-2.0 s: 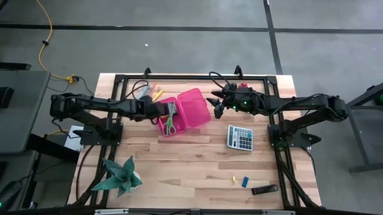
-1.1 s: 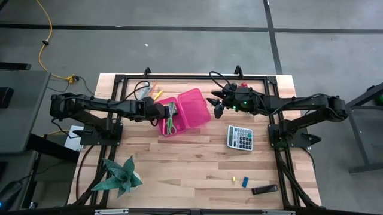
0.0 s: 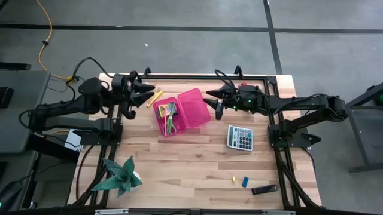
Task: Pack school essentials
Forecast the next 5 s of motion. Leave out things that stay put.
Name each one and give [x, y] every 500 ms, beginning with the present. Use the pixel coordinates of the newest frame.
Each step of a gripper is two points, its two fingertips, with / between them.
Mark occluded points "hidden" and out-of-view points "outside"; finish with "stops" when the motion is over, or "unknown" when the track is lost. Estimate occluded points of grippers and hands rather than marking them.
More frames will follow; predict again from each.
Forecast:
small purple sharpener: hidden hidden hidden hidden hidden [223, 94] [202, 94] [199, 108] [199, 120] [200, 125] [200, 127]
robot's left gripper: [155, 88]/[154, 93] [157, 88]/[156, 92] [157, 86]/[156, 91] [157, 86]/[156, 90] [157, 86]/[157, 90] [157, 86]/[157, 90] [166, 90]/[166, 94] [181, 103]/[180, 108] [197, 118]/[196, 126] [200, 122]/[198, 131] [203, 127]/[202, 133]
robot's right gripper: [203, 99]/[206, 93] [207, 94]/[212, 89] [229, 100]/[235, 96] [228, 103]/[233, 99] [229, 102]/[231, 101] [224, 98]/[225, 97] [203, 97]/[203, 96] [201, 107]/[201, 105] [202, 126]/[202, 125] [202, 127]/[202, 126] [203, 129]/[202, 128]

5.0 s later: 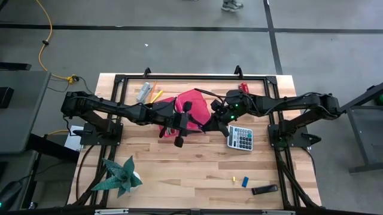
small purple sharpener: [200, 127] [194, 123] [185, 117] hidden hidden hidden hidden hidden hidden [177, 125] [177, 125]
robot's left gripper: [203, 127]/[202, 133] [199, 129]/[199, 129] [176, 111]/[176, 111] [170, 111]/[170, 111] [172, 110]/[172, 110] [174, 119]/[174, 119] [176, 116]/[176, 116] [175, 117]/[176, 119] [177, 121]/[180, 126] [178, 101]/[177, 108] [164, 91]/[163, 100]
robot's right gripper: [203, 129]/[202, 128] [203, 128]/[202, 127] [212, 105]/[212, 98] [213, 99]/[213, 92] stops

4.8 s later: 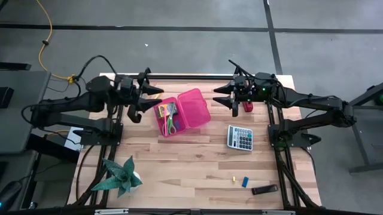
blue eraser: [245, 182] [245, 182] [245, 182] [245, 182] hidden hidden hidden hidden [204, 126] [200, 120] [195, 117]
robot's left gripper: [164, 91]/[162, 100] [167, 93]/[166, 101] [168, 95]/[167, 103] [168, 95]/[167, 103] [168, 95]/[167, 103] [168, 95]/[167, 103] [168, 95]/[167, 103] [168, 95]/[167, 103] [169, 100]/[168, 107] [177, 103]/[177, 110] [183, 108]/[184, 114]
robot's right gripper: [213, 98]/[214, 91] [213, 98]/[214, 91] [236, 140]/[241, 137] [245, 170]/[253, 169] [244, 183]/[252, 183] [241, 182]/[248, 182] [244, 181]/[246, 181] [231, 157]/[232, 156] [203, 125]/[203, 123] [200, 120]/[200, 118] [197, 118]/[197, 116]

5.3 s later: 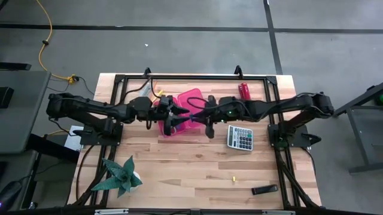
blue eraser: [191, 118] hidden hidden hidden [170, 128] stops
robot's left gripper: [189, 112]/[190, 118] [190, 107]/[192, 113] [193, 109]/[194, 112] [190, 108]/[190, 109] [177, 100]/[177, 100] [158, 101]/[158, 101] stops
robot's right gripper: [192, 119]/[193, 117] [192, 113]/[192, 111] [192, 113]/[192, 111] [191, 110]/[192, 109] [203, 110]/[203, 108] [213, 108]/[214, 107] [211, 106]/[212, 105] [213, 119]/[213, 118] [228, 169]/[232, 168] [233, 182]/[238, 181] [233, 177]/[236, 177]

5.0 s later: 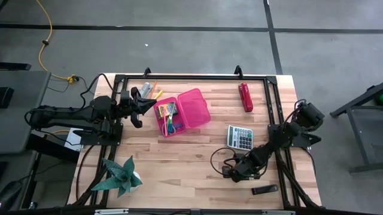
robot's left gripper: [157, 101]/[157, 101] [157, 101]/[157, 101] [157, 102]/[157, 102] [161, 105]/[161, 105] stops
robot's right gripper: [233, 177]/[236, 177] [235, 171]/[235, 171] [215, 134]/[215, 134] [201, 111]/[201, 111] [201, 111]/[201, 111] [190, 118]/[190, 118] [177, 124]/[177, 124] [178, 127]/[180, 124] [186, 117]/[188, 111] [214, 107]/[214, 102] [214, 112]/[214, 107]

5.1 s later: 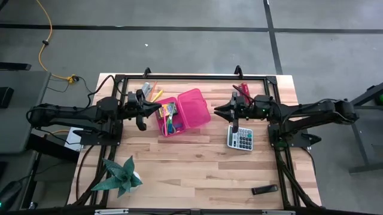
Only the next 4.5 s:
yellow highlighter: [155, 99] [155, 99] [155, 99] [155, 99] [155, 99] [155, 99] [156, 99] [158, 98] [162, 96] [166, 93]
robot's left gripper: [162, 105]/[162, 105] [162, 103]/[162, 103] [158, 85]/[162, 87] [155, 95]/[160, 98] [155, 98]/[160, 101] [153, 97]/[158, 100] [153, 100]/[157, 102] [156, 100]/[157, 101] [164, 90]/[164, 90] [169, 93]/[169, 94]

